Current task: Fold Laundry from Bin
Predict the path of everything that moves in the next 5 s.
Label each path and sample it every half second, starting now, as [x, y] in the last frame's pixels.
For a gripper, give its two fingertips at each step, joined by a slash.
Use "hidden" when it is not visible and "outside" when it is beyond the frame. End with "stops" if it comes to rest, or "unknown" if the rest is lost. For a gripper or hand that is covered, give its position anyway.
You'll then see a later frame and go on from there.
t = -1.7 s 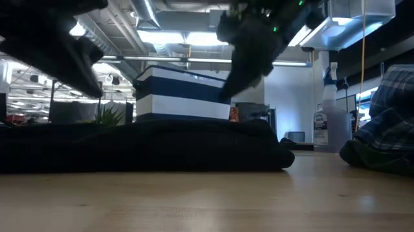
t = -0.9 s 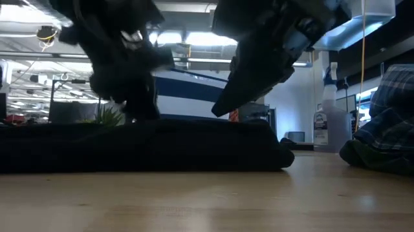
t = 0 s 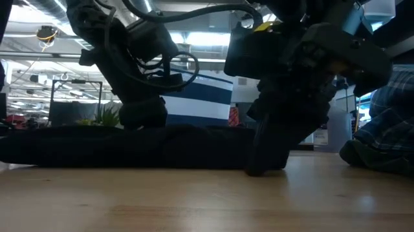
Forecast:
robot's left gripper: [172, 149]/[172, 150] [171, 115]/[171, 116] [156, 97]/[154, 96] [140, 150]/[139, 152] [139, 92]/[138, 92] [138, 132]/[138, 133] [126, 148]/[126, 149] [140, 100]/[140, 101] [112, 62]/[110, 61] [121, 71]/[118, 70] [130, 101]/[105, 96]
robot's right gripper: [257, 167]/[257, 167] [243, 116]/[243, 116] [208, 106]/[208, 106] [214, 140]/[214, 140] [204, 91]/[204, 91] [209, 120]/[209, 120] [217, 147]/[217, 147] [215, 100]/[215, 100] [233, 69]/[233, 69] [230, 73]/[230, 73] [227, 78]/[227, 78]

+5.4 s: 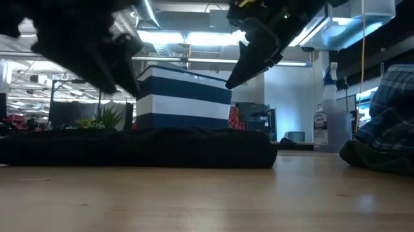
black garment: [138, 148] [138, 148] [153, 147] [153, 147] [165, 146] [169, 142] [166, 136] [166, 131] [165, 128] [160, 131] [154, 131]
robot's left gripper: [136, 90]/[113, 87] [133, 141]/[110, 150] [159, 131]/[150, 146] [151, 148]/[138, 161] [162, 159]/[158, 168] [161, 152]/[160, 153] [167, 124]/[167, 125] [165, 120]/[164, 121] [176, 109]/[175, 109] [168, 112]/[167, 113] [134, 115]/[118, 120]
robot's right gripper: [226, 81]/[226, 81] [226, 81]/[226, 81] [225, 80]/[225, 80] [225, 80]/[225, 80] [224, 80]/[224, 80] [227, 64]/[227, 64] [229, 86]/[222, 86] [213, 117]/[218, 98] [216, 140]/[223, 108] [215, 136]/[215, 133] [200, 129]/[201, 127]

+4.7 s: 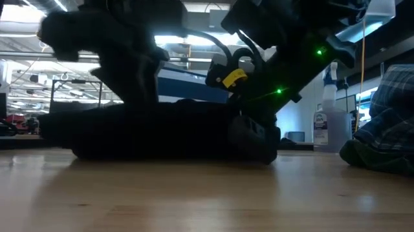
black garment: [158, 132] [151, 131] [144, 130] [141, 130] [152, 129] [174, 113] [220, 77] [278, 32] [321, 31] [343, 39] [337, 38]
robot's left gripper: [154, 114]/[147, 118] [128, 112]/[114, 117] [108, 118]/[101, 126] [110, 134]/[105, 143] [97, 128]/[96, 144] [99, 133]/[99, 134] [147, 67]/[147, 68] [194, 14]/[193, 15] outside outside [268, 6]/[268, 7]
robot's right gripper: [211, 139]/[212, 136] [194, 123]/[195, 121] [191, 124]/[192, 122] [190, 127]/[191, 125] [189, 127]/[190, 125] [198, 105]/[198, 104] [238, 27]/[237, 28] outside outside outside outside

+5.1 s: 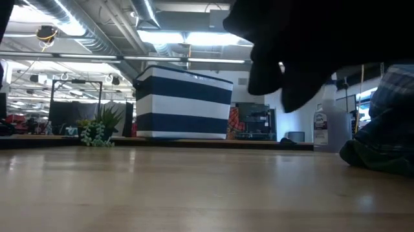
black garment: [336, 37] [349, 46] [358, 73] [365, 96] [366, 64] [377, 23] [396, 20] [388, 26] hidden hidden hidden
blue plaid garment: [395, 113] [395, 113] [395, 113] hidden [395, 113] [395, 113] [395, 113] [395, 113] [395, 113] [395, 113] [389, 120]
robot's left gripper: [270, 5]/[269, 5] outside outside outside [246, 2]/[242, 7] outside [191, 12]/[187, 13] [192, 13]/[189, 14] [192, 19]/[190, 20] [193, 17]/[192, 18] [194, 17]/[192, 17]

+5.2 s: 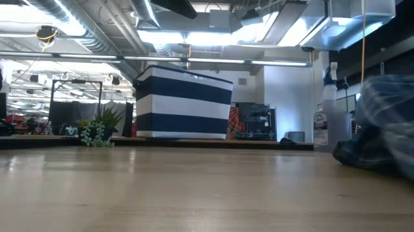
black garment: hidden [388, 61] [361, 69] [351, 68] [343, 55] [336, 39] [330, 26] [315, 26] [317, 14] [301, 19] [300, 27]
blue plaid garment: [385, 124] [369, 135] [350, 130] [346, 128] [347, 125] [348, 122] stops
dark green garment: [382, 162] hidden [362, 165] [360, 164] stops
robot's right gripper: outside outside outside [413, 13]/[405, 18] outside outside outside outside outside outside outside

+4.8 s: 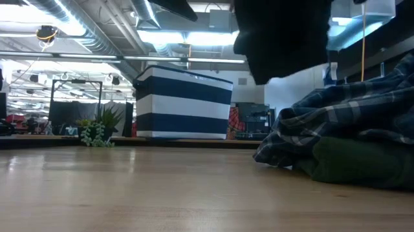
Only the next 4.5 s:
black garment: [291, 23] [314, 34] [326, 35] [342, 19] [375, 6] [373, 11] [369, 34] [364, 58] [359, 70] [354, 77]
blue plaid garment: [349, 119] [349, 119] [349, 119] [349, 119] [349, 119] [349, 121] [348, 124] [347, 128] [345, 134] [343, 138]
robot's right gripper: outside outside outside outside outside outside outside outside outside outside/[408, 26]

